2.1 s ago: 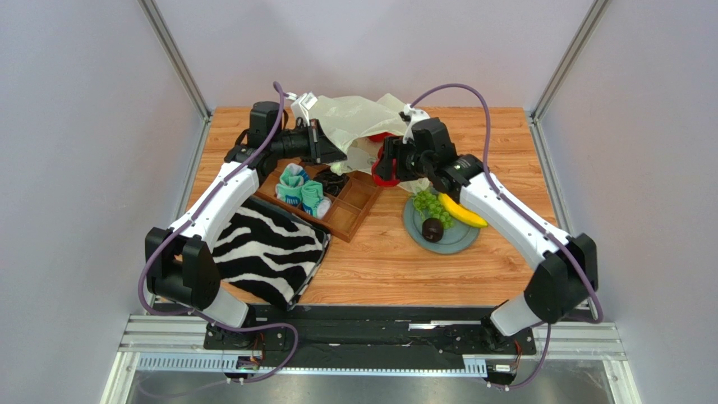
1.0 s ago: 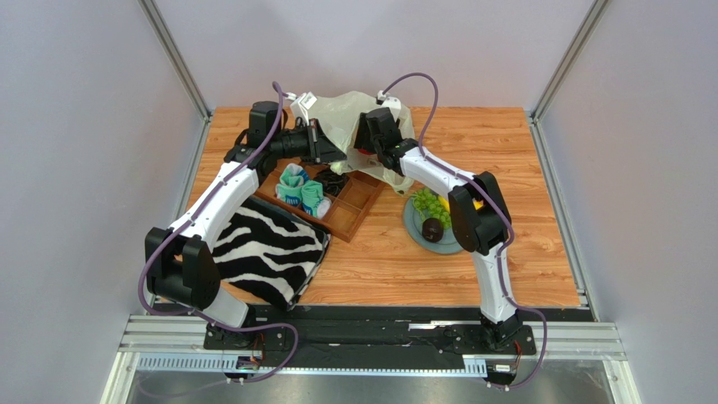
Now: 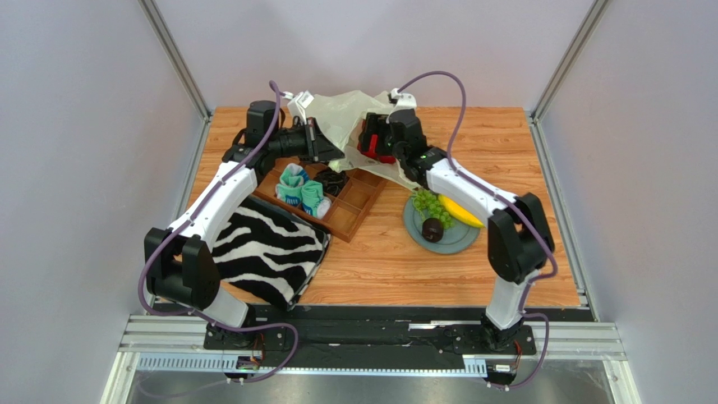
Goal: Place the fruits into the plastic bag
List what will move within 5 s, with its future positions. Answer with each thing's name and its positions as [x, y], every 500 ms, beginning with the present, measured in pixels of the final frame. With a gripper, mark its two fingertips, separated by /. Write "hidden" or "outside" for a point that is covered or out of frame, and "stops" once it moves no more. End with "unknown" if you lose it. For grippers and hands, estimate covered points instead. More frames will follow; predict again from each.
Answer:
pale green plastic bag: [363, 135] [363, 134] [363, 134] [369, 123] [393, 138] [397, 145] [398, 151] stops
red apple: [369, 145] [369, 146] [369, 146] [365, 142] hidden hidden [389, 150] stops
second red fruit: [385, 153] [384, 150] [384, 149] [390, 139] hidden hidden [415, 154] stops
robot's left gripper: [343, 154]/[343, 154] [342, 153]/[342, 153] [342, 153]/[342, 153] [344, 120]/[344, 120] [347, 94]/[347, 94] [349, 146]/[349, 146] [337, 140]/[337, 140] stops
robot's right gripper: [361, 137]/[387, 138] [386, 159]/[409, 156] [394, 181]/[411, 176] [414, 127]/[414, 127] [451, 91]/[451, 91] [435, 120]/[459, 118] [441, 149]/[473, 149] [429, 213]/[458, 216] [422, 219]/[449, 223] [421, 224]/[445, 227] [423, 224]/[441, 227]

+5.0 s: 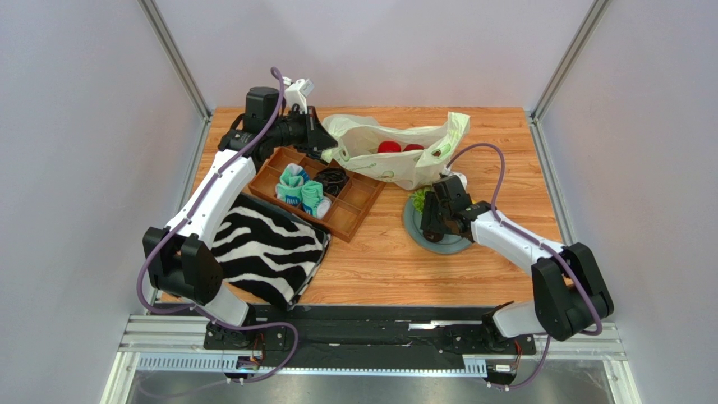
dark purple round fruit: [432, 230] [406, 219] [369, 162] hidden hidden hidden hidden hidden hidden hidden hidden
robot's right gripper: [423, 224]/[441, 227] [397, 215]/[415, 210] [354, 157]/[373, 151] [358, 149]/[377, 146] [363, 127]/[383, 127] [378, 142]/[397, 142] [380, 142]/[407, 142] [375, 146]/[400, 144] [356, 148]/[381, 140] [413, 195]/[434, 191] [431, 211]/[448, 212]

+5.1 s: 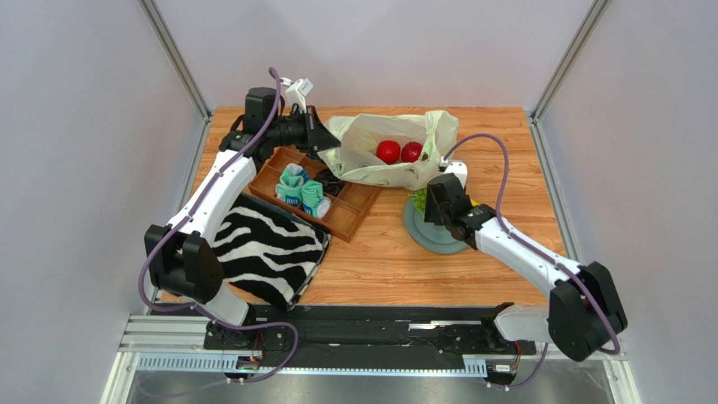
green grapes: [431, 208] [431, 208] [430, 208] [430, 208] hidden hidden hidden [421, 199] [404, 190] [386, 167] [382, 151]
robot's right gripper: [429, 211]/[445, 212] [429, 208]/[440, 208] [427, 203]/[436, 203] [431, 203]/[438, 203] [431, 206]/[437, 206] [433, 207]/[437, 207] [432, 206]/[433, 206] [431, 195]/[432, 195] [411, 197]/[412, 196] [392, 159]/[393, 159] [385, 146]/[386, 145]

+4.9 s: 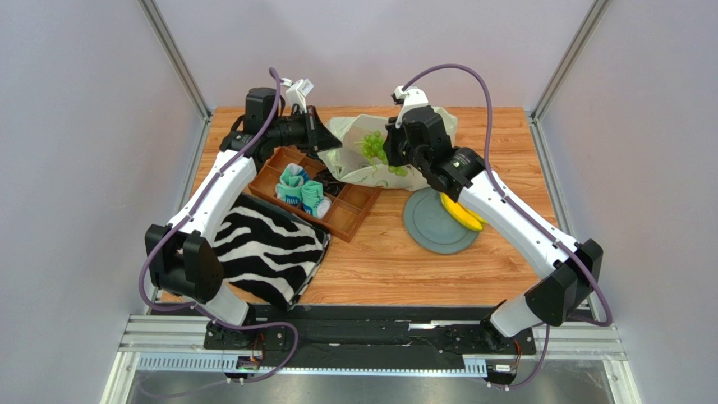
green grapes: [384, 153] [371, 138] [385, 146] [392, 153] [394, 156] hidden hidden [395, 156] stops
robot's right gripper: [385, 147]/[386, 146] [376, 132]/[377, 132] [397, 138]/[398, 138] [397, 148]/[408, 146] [390, 152]/[406, 149] [358, 165]/[373, 157] [405, 188]/[417, 183] [458, 208]/[484, 215] [457, 209]/[485, 211] [446, 200]/[473, 195] [437, 209]/[462, 204]

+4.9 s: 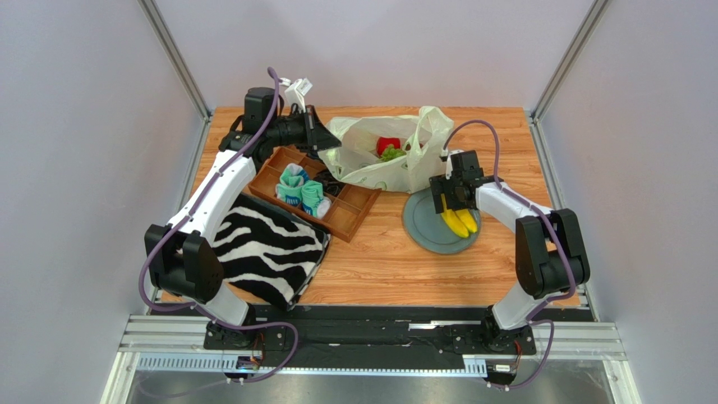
yellow bananas: [457, 217] [451, 228] [452, 234] [464, 227] [393, 183] [377, 168] [377, 166] [369, 187] [372, 174] [373, 141] [378, 149]
robot's right gripper: [438, 208]/[463, 203] [432, 220]/[457, 216] [438, 226]/[459, 224] [451, 211]/[476, 211] [377, 165]/[404, 154] [347, 159]/[371, 150] [354, 152]/[376, 148] [347, 177]/[368, 170] [351, 163]/[372, 160] [362, 122]/[383, 126] [383, 122]/[406, 127]

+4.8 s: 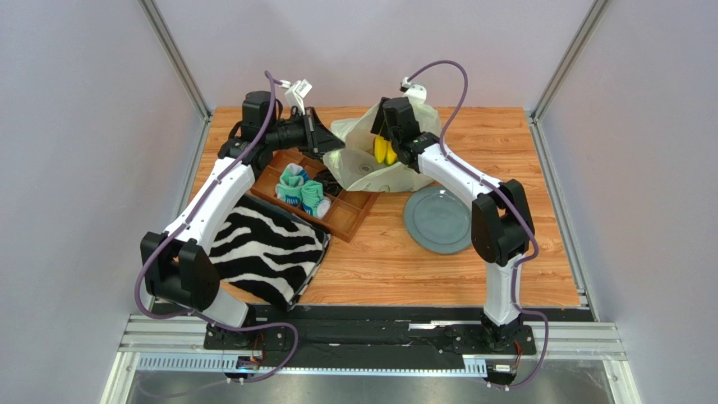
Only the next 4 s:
pale green plastic bag: [385, 149] [386, 151] [385, 151] [384, 151] [390, 147] [427, 129] [434, 144] stops
red apple: hidden [384, 144] [384, 144] [385, 143] [387, 140] [404, 135] [423, 143] hidden hidden
second red fruit: hidden hidden hidden [408, 149] [407, 149] hidden [452, 143] stops
yellow bananas: [385, 145] [364, 159] [363, 161] [363, 162] [371, 156] [402, 141] hidden hidden hidden
robot's left gripper: [345, 144]/[345, 144] [348, 146]/[348, 146] [348, 147]/[348, 147] [348, 147]/[348, 147] [350, 146]/[350, 146] [376, 66]/[376, 66] [391, 104]/[391, 104] [374, 89]/[393, 90] [307, 110]/[336, 112]
robot's right gripper: [380, 121]/[401, 127] [374, 127]/[405, 127] [353, 139]/[383, 130] [398, 165]/[431, 157] [425, 160]/[426, 159] [485, 79]/[485, 79] [478, 119]/[478, 119] [465, 109]/[495, 116] [482, 130]/[515, 136]

